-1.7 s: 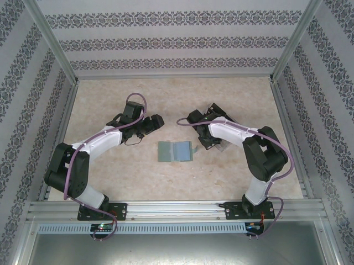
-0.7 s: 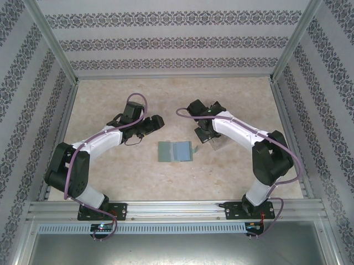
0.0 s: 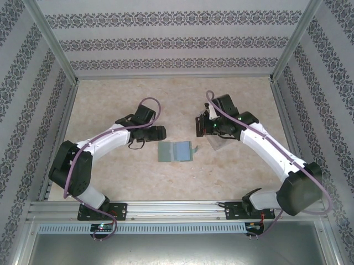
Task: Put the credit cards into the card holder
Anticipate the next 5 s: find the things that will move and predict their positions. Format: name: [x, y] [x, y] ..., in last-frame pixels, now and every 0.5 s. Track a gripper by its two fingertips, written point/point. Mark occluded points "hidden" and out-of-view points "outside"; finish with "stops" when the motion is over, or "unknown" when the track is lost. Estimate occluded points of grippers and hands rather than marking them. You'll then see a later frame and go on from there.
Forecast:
black credit card: [199, 127] [189, 141] [182, 145] [178, 147] [177, 149] [176, 151] [176, 152] stops
robot's left gripper: [148, 137]/[163, 135] [149, 145]/[164, 147] [145, 151]/[160, 154] stops
robot's right gripper: [201, 128]/[201, 128] [192, 146]/[192, 146] [184, 146]/[184, 146] [181, 148]/[181, 148] [180, 150]/[180, 150] [180, 152]/[180, 152] [181, 154]/[181, 154] [180, 155]/[180, 155] stops

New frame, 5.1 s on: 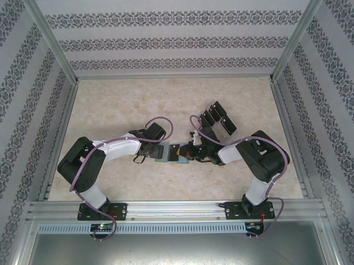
robot's left gripper: [142, 150]/[158, 153] [139, 149]/[155, 152] [139, 150]/[155, 153] [139, 150]/[155, 153] [140, 150]/[155, 153] [143, 145]/[159, 147] [161, 143]/[176, 147] [165, 150]/[180, 155] [167, 148]/[182, 153] [165, 147]/[180, 152] [162, 147]/[178, 153]
robot's right gripper: [178, 153]/[178, 153] [178, 153]/[178, 153] [177, 153]/[177, 153] [175, 152]/[177, 153] [175, 150]/[182, 154] [182, 151]/[183, 151] [188, 153]/[188, 153] [190, 155]/[190, 155] stops

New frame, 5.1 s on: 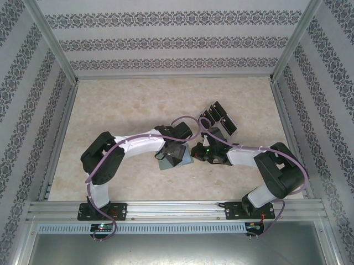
robot's left gripper: [162, 146]/[178, 152] [145, 151]/[162, 153] [145, 156]/[162, 158] [146, 156]/[163, 157] [147, 153]/[164, 154] [148, 153]/[165, 155] [148, 153]/[165, 155] [148, 153]/[165, 155] [148, 153]/[165, 155] [146, 153]/[163, 155] [144, 153]/[161, 155]
robot's right gripper: [191, 154]/[191, 154] [184, 147]/[188, 148] [176, 154]/[181, 155] [176, 155]/[181, 156] [177, 153]/[182, 154] [177, 153]/[182, 154] [176, 154]/[181, 155] [176, 154]/[178, 154] [178, 153]/[178, 153] [181, 152]/[182, 152] [184, 152]/[184, 152]

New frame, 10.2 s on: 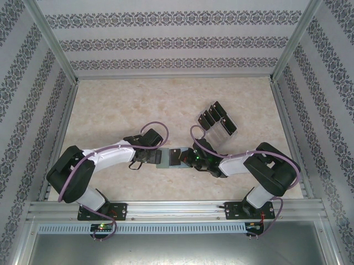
robot's right gripper: [180, 157]/[180, 157] [180, 157]/[181, 157] [180, 157]/[181, 157] [178, 158]/[178, 158] [182, 157]/[182, 157] [180, 157]/[180, 157] [178, 158]/[178, 158] [180, 157]/[180, 157] [177, 158]/[178, 158] [171, 154]/[177, 158] [182, 151]/[189, 154]

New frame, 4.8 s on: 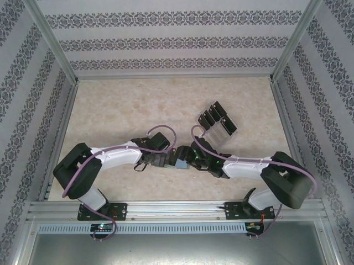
robot's left gripper: [142, 156]/[160, 160] [140, 154]/[158, 158] [137, 153]/[155, 157] [136, 155]/[154, 159] [136, 155]/[154, 159] [136, 155]/[154, 159] [136, 155]/[154, 159] [136, 155]/[154, 159] [136, 154]/[154, 159] [151, 147]/[169, 151] [157, 153]/[175, 158]
robot's right gripper: [177, 152]/[185, 157] [180, 152]/[185, 154] [176, 155]/[181, 157] [174, 155]/[178, 157] [173, 154]/[175, 155] [173, 155]/[173, 155] [173, 156]/[173, 156] [170, 155]/[172, 156] [174, 153]/[181, 156] [184, 158]/[184, 158] [184, 158]/[184, 158]

